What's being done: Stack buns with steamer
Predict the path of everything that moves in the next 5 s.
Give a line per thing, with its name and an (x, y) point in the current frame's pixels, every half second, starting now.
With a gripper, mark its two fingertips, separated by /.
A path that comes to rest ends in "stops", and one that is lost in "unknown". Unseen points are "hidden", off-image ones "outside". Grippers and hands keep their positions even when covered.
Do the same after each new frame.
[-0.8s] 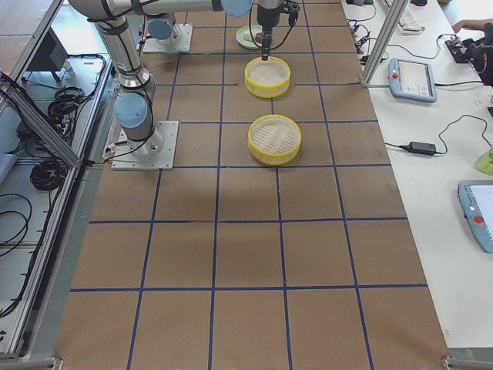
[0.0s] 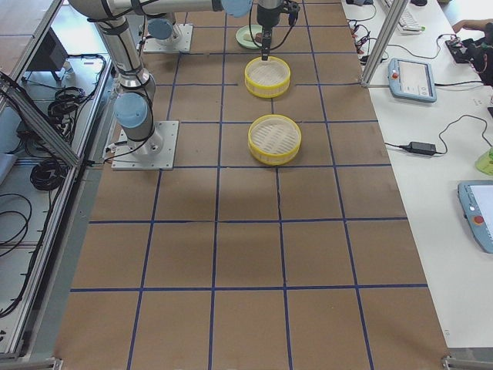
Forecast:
yellow steamer basket: (274, 140) (274, 140) (274, 140) (274, 140) (274, 140) (274, 140) (274, 140) (274, 140) (274, 140) (276, 134) (278, 102)
white bun: (248, 37) (248, 37) (248, 37) (248, 37) hidden hidden (260, 15) (265, 40) (270, 65) (270, 69) hidden
right gripper: (265, 60)/(265, 56) (265, 61)/(265, 57) (265, 62)/(265, 57) (265, 62)/(265, 58) (272, 89)/(273, 84) (279, 121)/(280, 115) (280, 157)/(281, 151) (280, 159)/(280, 153) (279, 161)/(279, 156) (281, 155)/(281, 151) (280, 120)/(280, 116)
left gripper: outside outside outside (248, 35)/(250, 32) outside outside (255, 15)/(258, 10) (262, 37)/(263, 33) (268, 59)/(269, 55) (271, 59)/(271, 55) outside

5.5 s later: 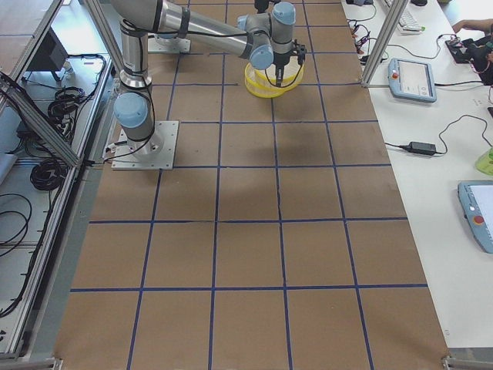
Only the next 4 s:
yellow steamer basket: (279, 70) (274, 67) (272, 66) stops
right gripper: (279, 86)/(279, 82) (275, 82)/(275, 78) (273, 80)/(273, 77) (271, 80)/(271, 77) (271, 79)/(271, 76) (271, 78)/(271, 74) (270, 76)/(270, 72) (261, 68)/(262, 63) (257, 62)/(257, 58)

